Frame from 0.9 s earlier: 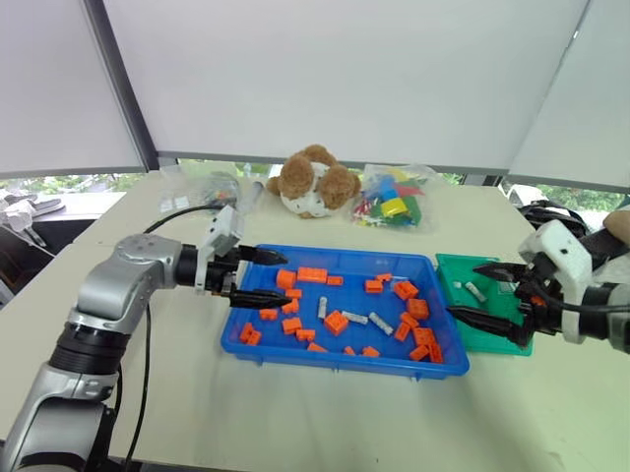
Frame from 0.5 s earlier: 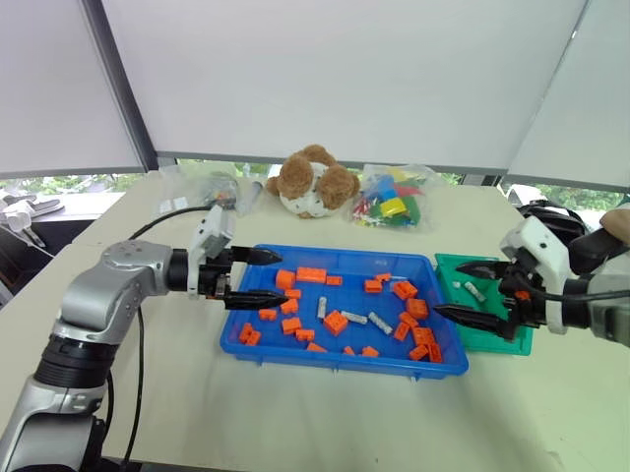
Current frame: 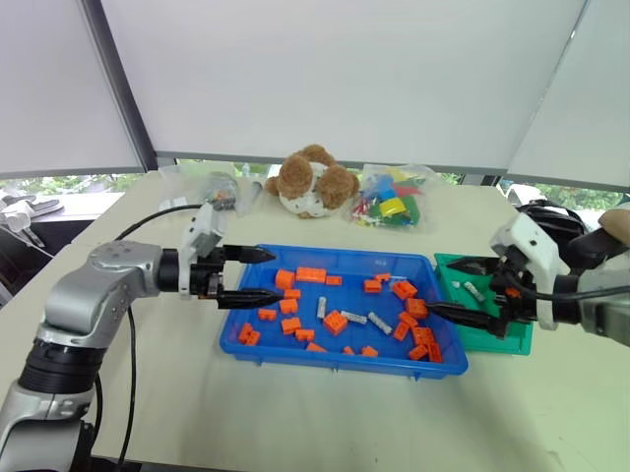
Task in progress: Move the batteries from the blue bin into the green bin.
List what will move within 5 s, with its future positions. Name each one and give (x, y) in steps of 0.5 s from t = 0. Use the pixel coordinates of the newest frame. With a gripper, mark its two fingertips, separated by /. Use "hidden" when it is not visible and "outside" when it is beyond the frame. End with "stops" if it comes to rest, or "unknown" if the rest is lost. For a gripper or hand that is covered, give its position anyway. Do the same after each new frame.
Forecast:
gray battery: (322, 308) (319, 307) (319, 307) (319, 307) (319, 307) (386, 298) (453, 290) hidden hidden hidden hidden
gray battery: (354, 318) (350, 317) (352, 317) (353, 316) (353, 315) (353, 314) (353, 314) (355, 314) (354, 314) (353, 316) (372, 314)
orange toy brick: (336, 323) (332, 322) (333, 322) (335, 321) (339, 319) (339, 318) (339, 318) (340, 318) (339, 318) (335, 323) (326, 337)
left gripper: (276, 257)/(283, 297) (276, 249)/(283, 287) (275, 247)/(283, 286) (275, 245)/(284, 286) (275, 247)/(285, 287) (282, 249)/(292, 289) (289, 252)/(299, 291) (289, 252)/(300, 290) (285, 249)/(298, 288) (281, 249)/(294, 288) (280, 249)/(294, 288)
right gripper: (446, 265)/(424, 306) (377, 265)/(356, 300) (338, 280)/(324, 312) (321, 291)/(312, 320) (319, 296)/(311, 320) (396, 284)/(377, 305) (474, 273)/(443, 290) (431, 273)/(407, 301) (377, 295)/(363, 331) (358, 308)/(350, 326) (370, 299)/(361, 312)

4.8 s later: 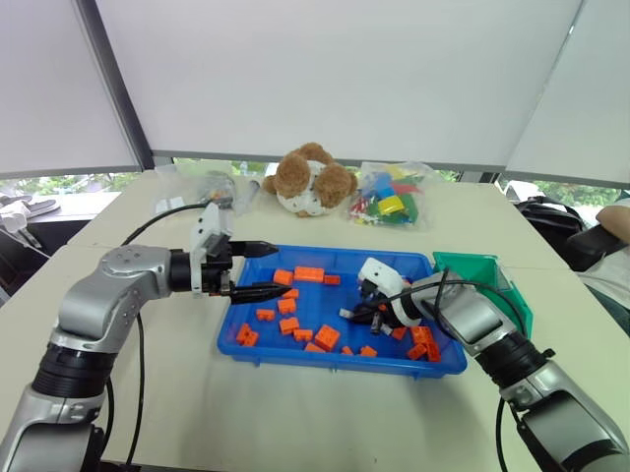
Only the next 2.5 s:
gray battery: (352, 316) (402, 313) (452, 310) (475, 312) hidden hidden
right gripper: (353, 310)/(348, 320) (396, 284)/(381, 301) (438, 258)/(413, 282) (407, 279)/(386, 309) (385, 311)/(371, 333) (384, 315)/(376, 324)

